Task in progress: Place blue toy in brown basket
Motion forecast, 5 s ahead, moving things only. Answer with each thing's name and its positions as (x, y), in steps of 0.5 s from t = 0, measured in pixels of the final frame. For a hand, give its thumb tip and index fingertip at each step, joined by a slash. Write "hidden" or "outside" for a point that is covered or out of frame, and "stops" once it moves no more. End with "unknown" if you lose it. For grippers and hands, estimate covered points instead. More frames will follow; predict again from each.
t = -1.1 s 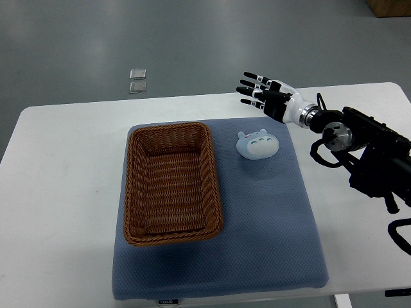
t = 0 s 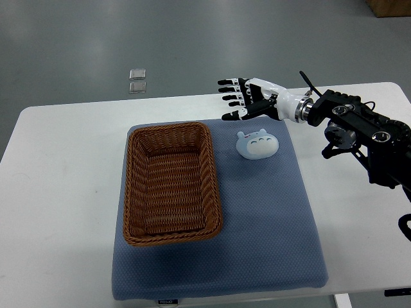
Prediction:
blue plush toy: (258, 145) (258, 145) (257, 145) (251, 141) (219, 125) (181, 129) (145, 160) (159, 175) (162, 190) (159, 186) (159, 186)
black and white robot hand: (222, 117)/(218, 82) (245, 144)/(227, 107) (256, 160)/(236, 126) (253, 155)/(237, 127) (222, 135)/(210, 110) (184, 137)/(173, 113) (150, 168)/(133, 142) (165, 175)/(141, 131) (191, 143)/(174, 100) (250, 110)/(235, 83) (256, 107)/(250, 83)

